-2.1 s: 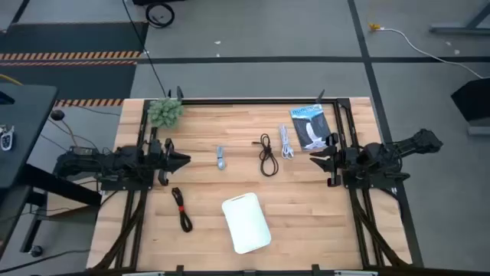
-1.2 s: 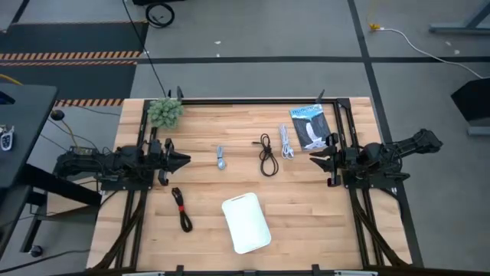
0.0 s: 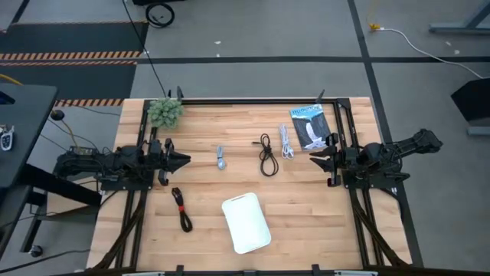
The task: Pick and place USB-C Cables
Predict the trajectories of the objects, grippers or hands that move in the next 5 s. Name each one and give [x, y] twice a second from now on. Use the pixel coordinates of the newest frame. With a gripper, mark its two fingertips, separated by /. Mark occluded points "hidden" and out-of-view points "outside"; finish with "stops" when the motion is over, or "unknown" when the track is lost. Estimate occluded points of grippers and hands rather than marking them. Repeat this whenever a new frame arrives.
robot's right gripper: [310, 158]/[310, 154] [310, 158]/[310, 154] [310, 158]/[310, 154] [311, 157]/[311, 152] [314, 154]/[314, 150] [315, 150]/[315, 147] [314, 147]/[314, 143] [319, 139]/[320, 135] [318, 136]/[319, 132] [314, 140]/[314, 137] [309, 142]/[310, 139]

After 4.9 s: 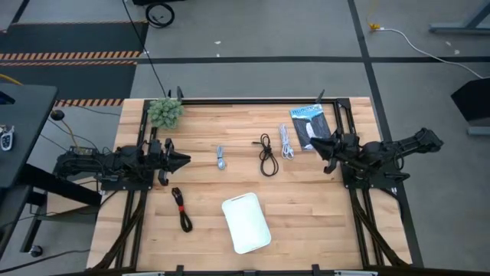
robot's right gripper: [310, 141]/[311, 138] [306, 145]/[307, 143] [304, 146]/[304, 143] [297, 149]/[298, 146] [289, 152]/[290, 149] [280, 160]/[282, 156] [278, 164]/[279, 160] [279, 163]/[280, 159] [277, 135]/[280, 132] stops

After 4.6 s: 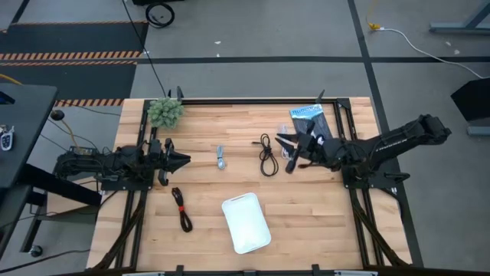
robot's right gripper: [275, 138]/[277, 134] [276, 135]/[278, 132] [276, 131]/[278, 128] [276, 130]/[278, 128] [277, 127]/[279, 124] [278, 121]/[280, 119] [278, 121]/[280, 119] [278, 121]/[280, 119] [274, 125]/[277, 123] [265, 135]/[267, 133] [264, 143]/[268, 140]

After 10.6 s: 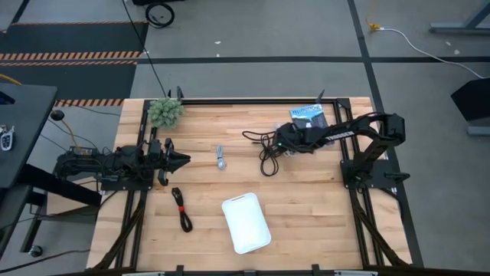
white coiled cable: [285, 140] [276, 140] [256, 157] [250, 186] [241, 202] [235, 216] [241, 218] [241, 219] [243, 220] stops
robot's right gripper: [280, 143]/[286, 140] [271, 143]/[276, 138] [252, 164]/[258, 159] [246, 195]/[251, 190] [232, 216]/[237, 210] [232, 226]/[239, 221] [238, 224]/[245, 220] [240, 226]/[247, 222] [241, 225]/[248, 221] stops

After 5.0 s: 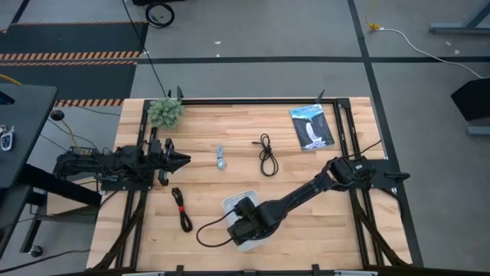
robot's right gripper: [241, 226]/[250, 219] [239, 216]/[249, 207] [241, 192]/[248, 183] [248, 165]/[254, 157] [250, 144]/[257, 136] [258, 142]/[267, 132] [264, 145]/[275, 136] [262, 152]/[273, 146] [261, 153]/[272, 147] [263, 155]/[274, 150] [264, 154]/[271, 150]

